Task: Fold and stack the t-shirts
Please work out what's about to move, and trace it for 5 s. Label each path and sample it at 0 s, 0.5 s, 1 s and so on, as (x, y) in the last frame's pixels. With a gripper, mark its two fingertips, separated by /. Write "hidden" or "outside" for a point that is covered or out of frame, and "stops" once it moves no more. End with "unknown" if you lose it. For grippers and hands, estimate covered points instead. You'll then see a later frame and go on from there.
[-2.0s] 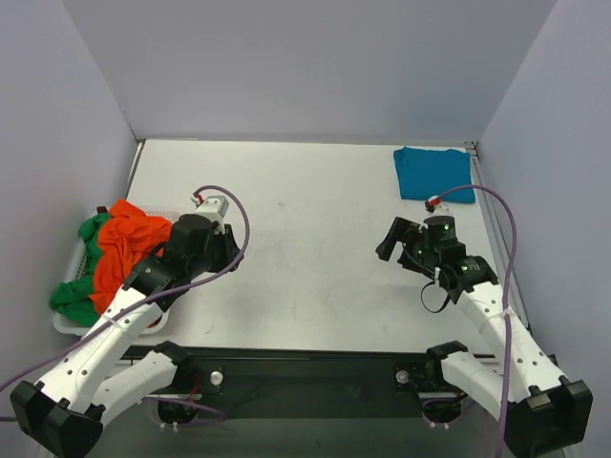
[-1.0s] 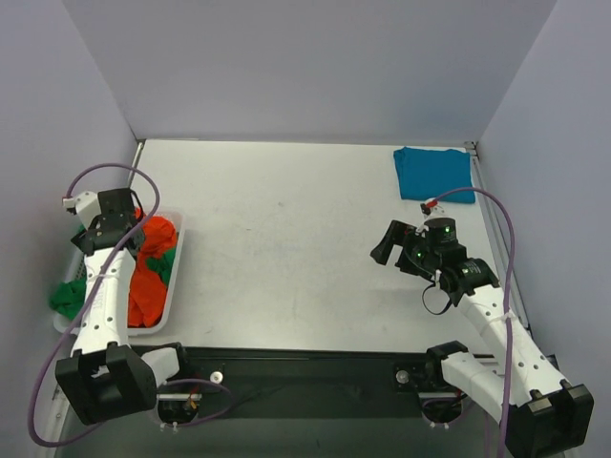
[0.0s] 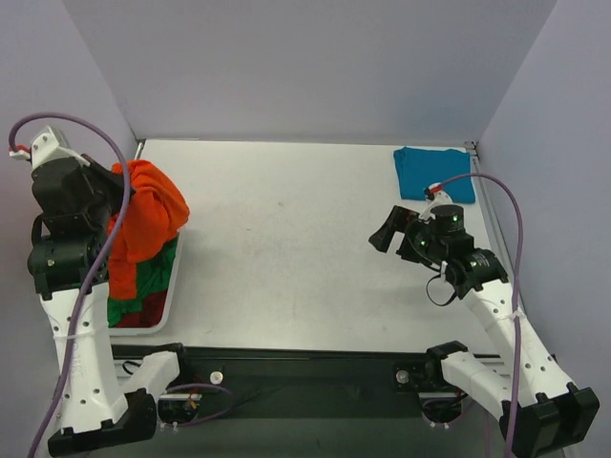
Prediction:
orange t-shirt: (142, 219) (258, 188) (301, 247) (305, 248) (306, 248) (305, 247) (309, 246) (315, 246) (302, 227) (277, 190) (295, 195)
robot's left gripper: (123, 177)/(123, 177) (236, 142)/(236, 142) (255, 206)/(274, 202) (251, 281)/(264, 277) (265, 283)/(275, 281) (276, 283)/(292, 284) (283, 281)/(295, 283) (281, 270)/(281, 270) (239, 177)/(239, 177) (189, 64)/(189, 64) (306, 111)/(306, 111)
robot's right gripper: (370, 239)/(402, 247) (370, 218)/(402, 226) (343, 250)/(375, 248) (333, 272)/(359, 265) (320, 274)/(337, 267) (333, 263)/(337, 262) (343, 254)/(347, 253) (352, 250)/(356, 249) (343, 194)/(347, 192) (324, 154)/(329, 151) (375, 168)/(379, 169)

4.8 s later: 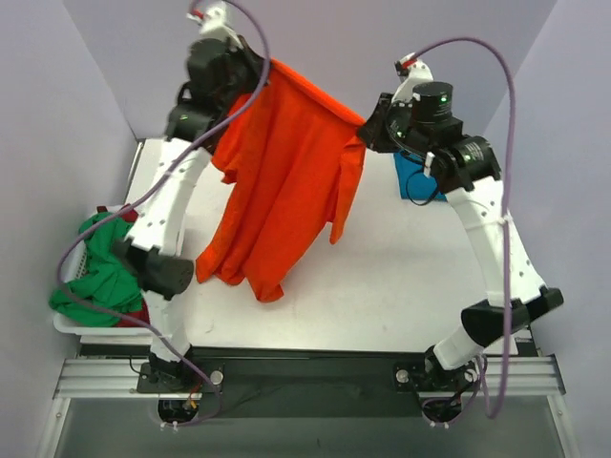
orange t-shirt: (284, 177) (319, 232) (332, 238) (334, 239) (346, 235) (340, 217) (330, 154) (333, 190) (328, 214) stops
robot's left gripper: (267, 63)/(267, 63) (316, 191)/(332, 187) (257, 224)/(271, 218) (253, 282)/(272, 278) (268, 265)/(268, 265) (220, 177)/(220, 177) (231, 96)/(231, 96) (227, 161)/(228, 160) (221, 260)/(237, 253) (213, 232)/(224, 226) (207, 235)/(218, 230)
robot's right gripper: (359, 132)/(363, 132) (405, 235)/(408, 237) (414, 218)/(417, 220) (412, 213)/(416, 215) (416, 203)/(419, 205) (456, 169)/(460, 171) (437, 93)/(440, 96) (434, 165)/(437, 169) (407, 251)/(424, 269) (400, 267)/(414, 281) (399, 269)/(411, 281)

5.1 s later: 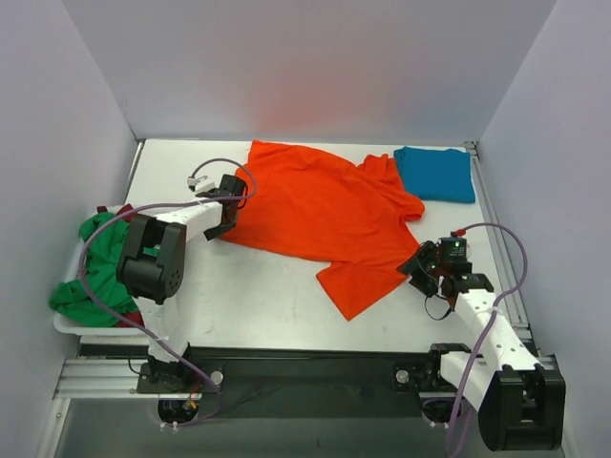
orange t-shirt: (327, 216) (327, 216) (326, 219) (326, 227) (329, 238) (325, 260) (325, 131) (329, 136) (324, 199) (320, 205) (319, 206)
robot's left gripper: (208, 235)/(218, 230) (214, 234)/(214, 234) (213, 243)/(213, 243) (203, 253)/(203, 253) (184, 212)/(184, 212) (168, 152)/(168, 152) (189, 49)/(189, 49) (206, 141)/(206, 141) (218, 234)/(218, 234) (210, 246)/(210, 246) (210, 252)/(210, 252)
robot's right gripper: (399, 269)/(411, 281) (399, 273)/(410, 283) (402, 279)/(404, 281) (415, 277)/(418, 279) (456, 238)/(459, 240) (467, 179)/(470, 181) (450, 58)/(453, 60) (442, 156)/(444, 158) (421, 239)/(423, 241) (427, 256)/(431, 259) (395, 278)/(406, 285)

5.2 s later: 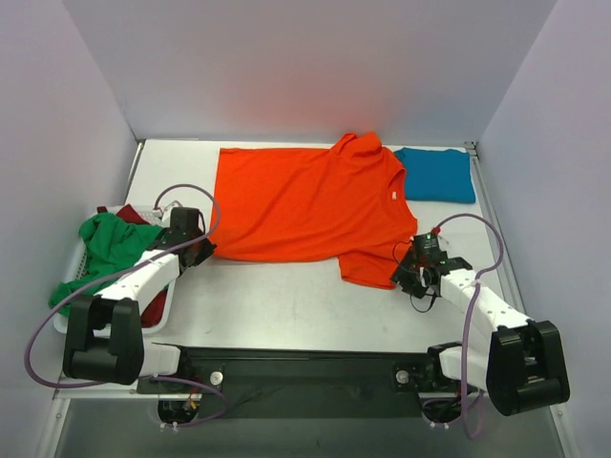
orange t-shirt: (319, 206) (319, 207) (318, 210) (321, 221) (321, 227) (320, 228) (320, 228) (320, 228) (320, 228) (321, 228) (326, 229)
robot's left gripper: (210, 251)/(210, 251) (210, 253)/(210, 253) (209, 259)/(209, 259) (207, 260)/(207, 260) (203, 266)/(213, 258) (203, 278)/(211, 272) (198, 282)/(204, 277) (199, 285)/(204, 281) (201, 285)/(204, 282) (204, 279)/(204, 279) (205, 274)/(205, 274)
robot's right gripper: (392, 281)/(403, 289) (389, 283)/(394, 286) (394, 285)/(397, 287) (402, 309)/(404, 311) (394, 307)/(408, 316) (412, 279)/(422, 288) (401, 293)/(410, 301) (397, 301)/(408, 311) (406, 278)/(414, 287) (408, 276)/(411, 279) (424, 281)/(426, 284)

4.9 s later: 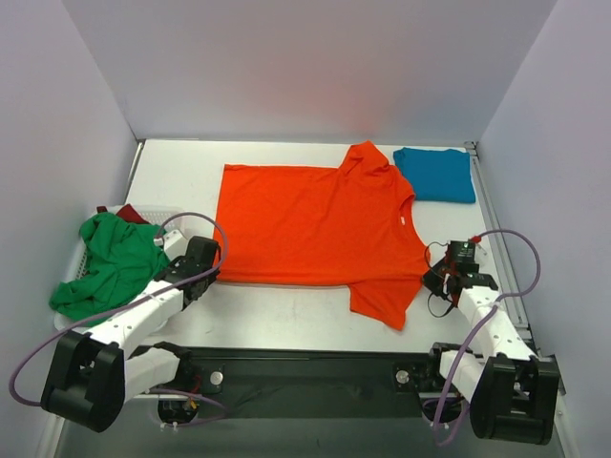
orange t-shirt: (326, 228) (326, 232) (327, 235) (327, 235) (326, 234) (324, 228) (323, 218) (323, 214) stops
robot's left gripper: (205, 274)/(205, 274) (205, 281)/(205, 281) (208, 284)/(208, 284) (209, 284)/(209, 284) (210, 282)/(210, 282) (218, 253)/(218, 253) (216, 236)/(216, 236) (216, 228)/(216, 228) (216, 224)/(216, 224) (217, 222)/(217, 222) (215, 221)/(230, 210)
robot's right gripper: (423, 280)/(425, 282) (422, 283)/(429, 290) (397, 299)/(413, 313) (400, 321)/(406, 327) (399, 313)/(401, 315) (401, 260)/(404, 262) (402, 224)/(404, 226) (403, 217)/(406, 219) (404, 213)/(406, 215) (404, 207)/(407, 209) (394, 199)/(409, 210)

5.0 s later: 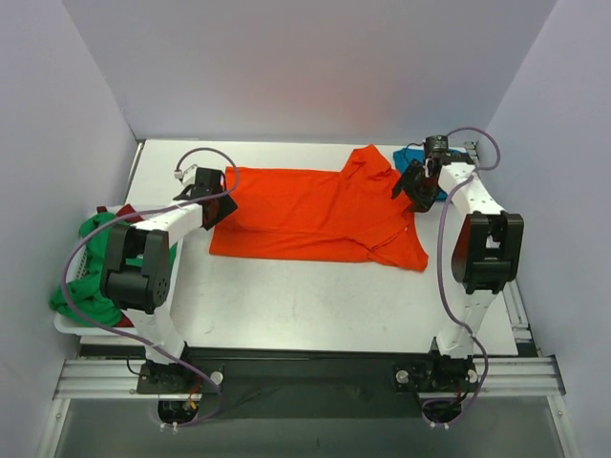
robot's left gripper: (215, 221)/(230, 210) (219, 233)/(235, 221) (229, 247)/(243, 237) (229, 245)/(243, 235) (228, 246)/(243, 236) (218, 251)/(234, 240) stops
robot's right gripper: (394, 199)/(409, 210) (409, 242)/(419, 249) (410, 252)/(418, 256) (418, 242)/(421, 243) (414, 244)/(423, 247) (412, 246)/(424, 251) (409, 250)/(417, 255) (415, 251)/(417, 253) (418, 241)/(421, 242) (427, 241)/(430, 241) (424, 241)/(434, 242)

